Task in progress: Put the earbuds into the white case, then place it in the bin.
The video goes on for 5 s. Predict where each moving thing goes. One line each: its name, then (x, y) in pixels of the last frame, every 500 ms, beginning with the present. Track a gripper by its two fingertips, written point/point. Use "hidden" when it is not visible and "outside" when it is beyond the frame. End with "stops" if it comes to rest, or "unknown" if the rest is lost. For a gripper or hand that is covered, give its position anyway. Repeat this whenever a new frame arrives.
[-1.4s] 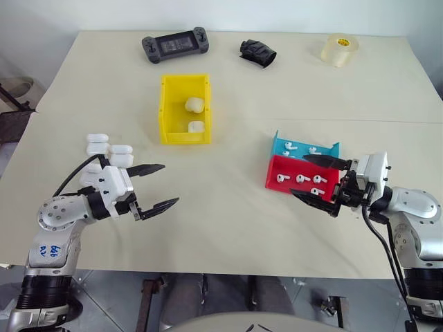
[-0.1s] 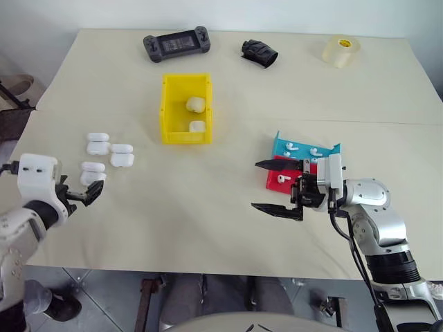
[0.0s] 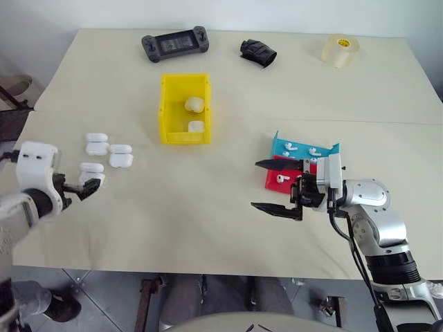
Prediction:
white earbud charging case: (91, 174) (91, 174) (91, 174) (102, 175) (155, 184) (229, 205) (253, 215) (250, 217) (251, 216) (252, 215) (251, 212)
white earbud: hidden hidden hidden hidden (318, 192) (318, 192) (318, 192) (318, 192) (318, 192) (317, 190) (316, 181)
left gripper: (94, 184)/(101, 179) (96, 183)/(102, 181) (98, 182)/(103, 182) (108, 181)/(114, 186) (154, 177)/(168, 201) (231, 189)/(238, 225) (256, 197)/(260, 236) (253, 199)/(258, 237) (254, 198)/(259, 236) (255, 197)/(259, 235) (254, 194)/(259, 232)
right gripper: (255, 163)/(251, 203) (252, 162)/(247, 201) (250, 160)/(243, 200) (254, 159)/(245, 198) (284, 156)/(271, 194) (329, 175)/(315, 209) (333, 183)/(324, 216) (321, 183)/(318, 212) (318, 185)/(314, 208) (316, 185)/(311, 200) (311, 176)/(308, 188)

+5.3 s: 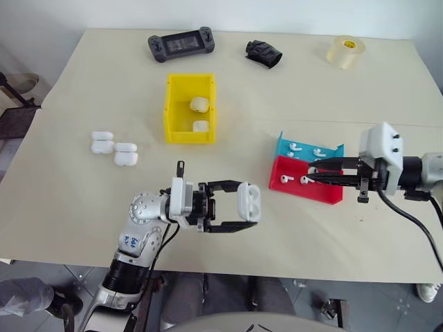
white earbud charging case: (249, 203) (253, 188) (255, 178) (255, 176) (253, 175) (247, 178) (241, 194) stops
white earbud: (314, 171) (289, 161) (271, 158) (264, 164) (262, 164) (253, 171) (246, 187) stops
left gripper: (251, 185)/(258, 223) (253, 172)/(261, 210) (255, 163)/(264, 202) (255, 163)/(265, 201) (254, 162)/(262, 199) (248, 164)/(256, 201) (242, 179)/(250, 216) stops
right gripper: (308, 165)/(305, 176) (284, 153)/(279, 164) (267, 149)/(261, 160) (262, 154)/(255, 165) (263, 153)/(253, 171) (309, 159)/(288, 194) (356, 158)/(333, 184) (335, 131)/(316, 154) (323, 135)/(310, 156) (312, 138)/(305, 157) (312, 141)/(307, 153)

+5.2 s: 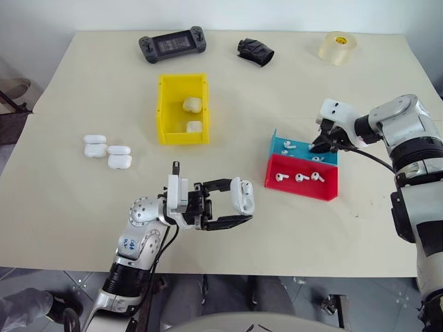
white earbud charging case: (242, 197) (243, 196) (246, 188) (249, 181) (252, 175) (254, 173) (252, 168) (248, 177) (250, 191) (251, 188) (217, 133)
white earbud: (246, 189) (247, 187) (251, 181) (254, 174) (257, 168) (260, 165) (258, 161) (254, 170) hidden hidden hidden
white earbud: (314, 148) (314, 148) (297, 151) (281, 154) (265, 162) (264, 173) (259, 176) (254, 185) hidden hidden hidden
left gripper: (242, 182)/(253, 217) (243, 181)/(253, 216) (246, 174)/(256, 209) (249, 167)/(258, 203) (252, 161)/(262, 196) (254, 160)/(263, 195) (252, 156)/(262, 191) (251, 164)/(252, 194) (254, 179)/(250, 206) (254, 176)/(251, 202) (214, 126)/(227, 145)
right gripper: (312, 142)/(309, 151) (312, 142)/(309, 151) (296, 145)/(291, 155) (281, 148)/(273, 158) (266, 156)/(257, 165) (265, 167)/(257, 176) (263, 172)/(252, 193) (298, 178)/(287, 197) (267, 178)/(263, 185) (265, 190)/(262, 194) (294, 185)/(287, 195)

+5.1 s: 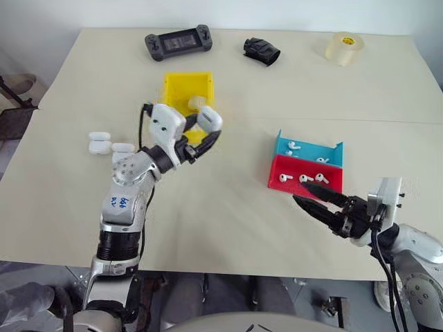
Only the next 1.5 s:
white earbud charging case: (209, 120) (188, 99) (188, 115) (186, 116)
left gripper: (204, 113)/(221, 131) (179, 98)/(201, 106) (173, 102)/(208, 117) (172, 129)/(195, 156)
right gripper: (301, 183)/(292, 195) (318, 163)/(295, 192) stops

